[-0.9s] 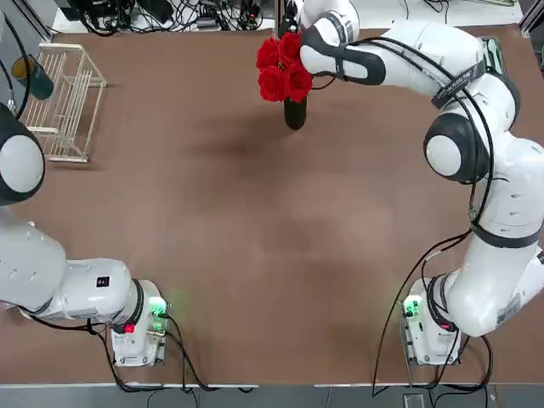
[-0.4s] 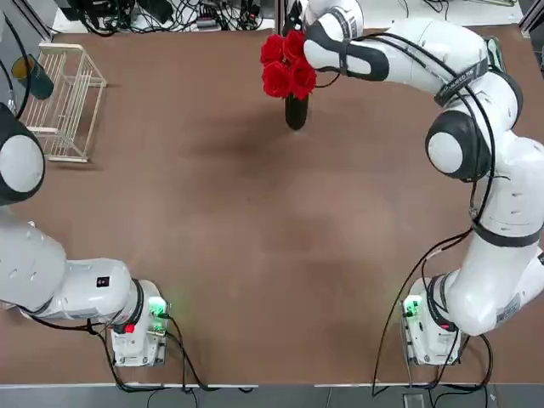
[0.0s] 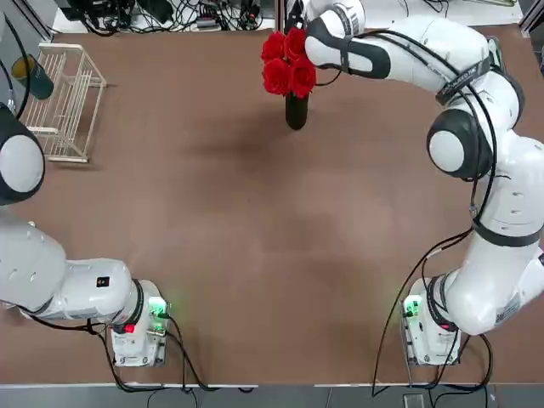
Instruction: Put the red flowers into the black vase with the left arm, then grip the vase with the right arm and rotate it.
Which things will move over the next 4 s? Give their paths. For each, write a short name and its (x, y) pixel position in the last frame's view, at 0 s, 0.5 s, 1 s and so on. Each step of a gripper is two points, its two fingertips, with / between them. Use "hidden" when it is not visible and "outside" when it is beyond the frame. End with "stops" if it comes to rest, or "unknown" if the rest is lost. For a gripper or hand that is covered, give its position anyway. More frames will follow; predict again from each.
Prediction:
red flower bouquet: (288, 65) (287, 64) (289, 60) (291, 57) stops
right gripper: (291, 55)/(295, 58) (284, 48)/(303, 58) (286, 42)/(306, 53) (296, 40)/(313, 52) (313, 35)/(325, 47) (359, 15)/(364, 23) (414, 11)/(433, 4) (463, 22)/(493, 20) (474, 23)/(507, 23)

